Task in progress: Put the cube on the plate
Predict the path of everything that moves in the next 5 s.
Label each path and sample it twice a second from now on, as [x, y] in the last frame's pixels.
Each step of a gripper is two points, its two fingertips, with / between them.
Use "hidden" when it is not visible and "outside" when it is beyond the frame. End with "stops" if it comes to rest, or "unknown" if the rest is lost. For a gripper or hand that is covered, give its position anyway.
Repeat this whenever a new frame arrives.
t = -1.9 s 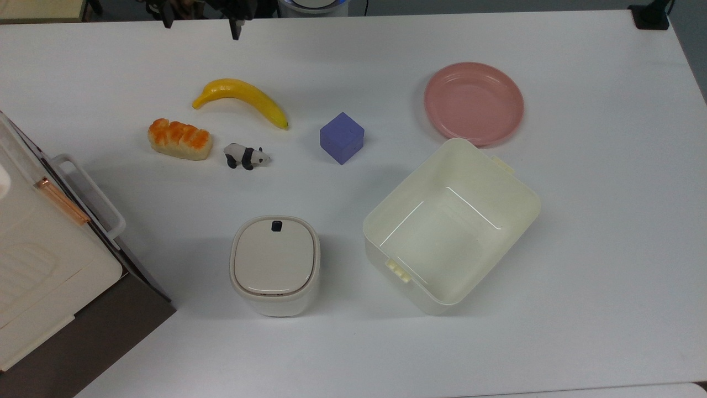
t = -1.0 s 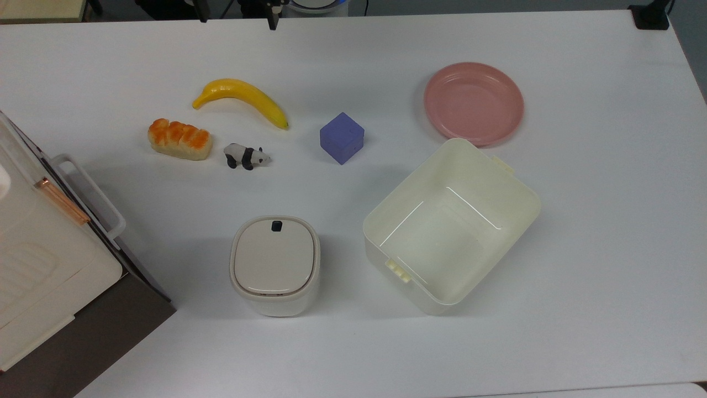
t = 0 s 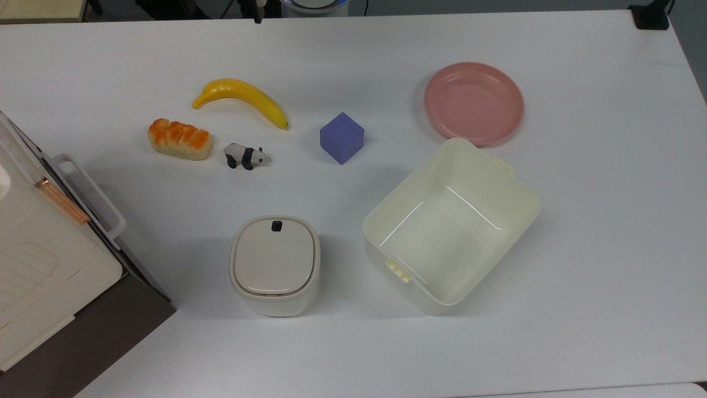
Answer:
purple cube: [342, 138] [342, 138] [342, 138] [342, 138] [342, 138] [342, 138] [342, 138] [342, 138] [342, 140] [340, 143] [347, 154]
robot gripper: [189, 13]/[258, 22] [203, 15]/[272, 22] [266, 44]/[331, 42] [284, 61]/[347, 57] [308, 94]/[364, 87] [318, 109]/[368, 98] [322, 125]/[369, 110] [316, 133]/[364, 120] [312, 139]/[360, 127] [317, 142]/[357, 132] [331, 140]/[350, 135]

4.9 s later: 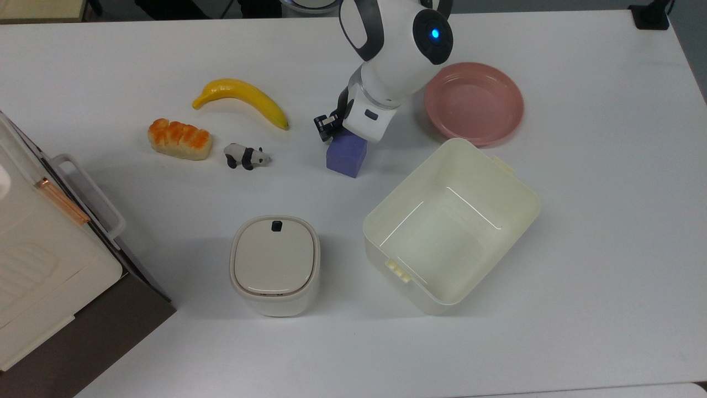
purple cube: [347, 154] [349, 156] [349, 156] [349, 156] [349, 156] [349, 156] [348, 157] [346, 156] [343, 156] [369, 132] [422, 98]
robot gripper: [330, 140]/[350, 135] [333, 139]/[349, 134] [322, 126]/[356, 124] [312, 117]/[365, 119] [320, 131]/[370, 146] [322, 137]/[369, 159] [320, 138]/[367, 160] [322, 141]/[364, 161] [327, 144]/[360, 160] [353, 122]/[386, 135] [406, 89]/[439, 99]

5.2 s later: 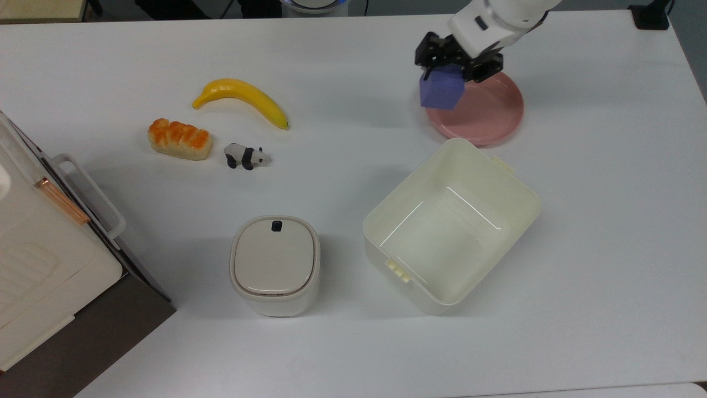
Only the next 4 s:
purple cube: [442, 86] [462, 82] [456, 87] stops
robot gripper: [425, 77]/[460, 86] [446, 74]/[482, 83] [443, 70]/[485, 86] [429, 75]/[474, 93] [377, 70]/[430, 88] [292, 53]/[353, 71] outside outside outside

